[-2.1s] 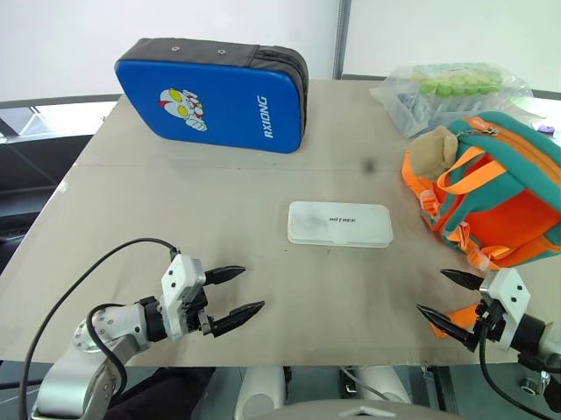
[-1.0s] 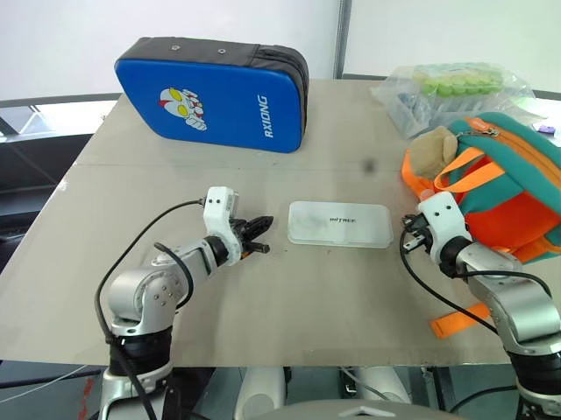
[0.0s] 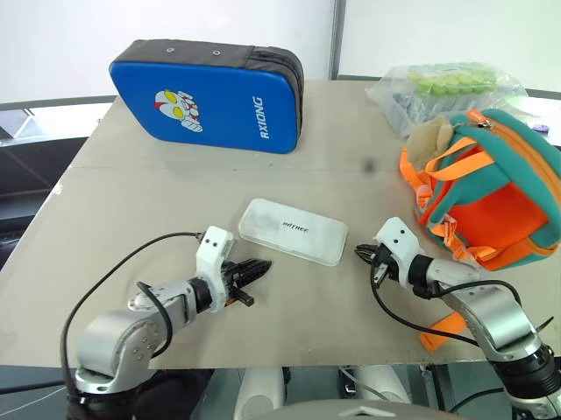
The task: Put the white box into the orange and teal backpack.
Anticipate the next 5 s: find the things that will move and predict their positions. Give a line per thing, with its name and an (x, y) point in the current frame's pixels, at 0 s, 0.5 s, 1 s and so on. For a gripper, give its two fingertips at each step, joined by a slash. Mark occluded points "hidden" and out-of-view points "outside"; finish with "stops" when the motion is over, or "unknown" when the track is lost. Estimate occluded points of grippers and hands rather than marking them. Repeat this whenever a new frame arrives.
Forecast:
white plastic box: (293, 232) (293, 232) (293, 232) (290, 218) (292, 215) (299, 209) (300, 192) (283, 138) (305, 126) (353, 156) (400, 171)
orange and teal backpack: (491, 190) (489, 191) (492, 192) (492, 193) (495, 194) (496, 192) (491, 182) (474, 181) (459, 196) (469, 216) (480, 234)
beige plush keychain: (430, 143) (425, 145) (425, 147) (428, 147) (432, 149) (435, 146) (441, 128) (412, 130) (372, 173) (377, 197) (394, 208)
left gripper: (272, 262)/(266, 261) (261, 242)/(248, 244) (255, 213)/(243, 225) (280, 213)/(269, 226) (280, 216)/(269, 228) (287, 212)/(278, 224) (289, 197)/(281, 210) (276, 148)/(272, 163) (293, 143)/(286, 152) (334, 177)/(324, 173) (381, 190)/(374, 181)
right gripper: (354, 250)/(358, 247) (351, 247)/(354, 243) (346, 242)/(350, 239) (334, 232)/(337, 229) (345, 235)/(353, 228) (385, 231)/(410, 215) (419, 189)/(430, 181) (410, 177)/(415, 175) (411, 220)/(418, 222) (419, 234)/(426, 234) (418, 227)/(424, 224)

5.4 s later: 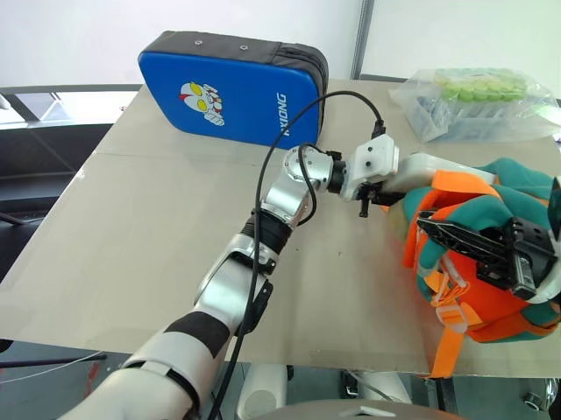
white plastic box: (437, 182) (375, 171) (358, 173) hidden hidden hidden hidden hidden hidden hidden hidden
orange and teal backpack: (489, 249) (473, 214) (438, 186) (444, 206) (449, 217) (449, 214) (444, 207) (437, 192) (460, 194) (457, 189) (455, 188)
beige plush keychain: (408, 217) (362, 208) (342, 207) (355, 207) (365, 193) (364, 182) (365, 172) (309, 195) (338, 223) (330, 221) (324, 195)
left gripper: (419, 200)/(415, 188) (355, 198)/(347, 186) (340, 204)/(334, 191) (357, 215)/(350, 195) (361, 219)/(352, 189) (358, 209)/(353, 183) (366, 186)/(358, 175) (313, 205)/(307, 202) (343, 231)/(337, 228) (333, 229)/(326, 228) (322, 203)/(312, 199)
right gripper: (416, 220)/(422, 215) (413, 166)/(418, 159) (387, 165)/(393, 162) (419, 219)/(425, 215) (451, 243)/(457, 237) (446, 238)/(452, 232) (440, 223)/(446, 218) (478, 179)/(483, 174) (512, 175)/(517, 170) (518, 164)/(524, 159) (471, 184)/(486, 174)

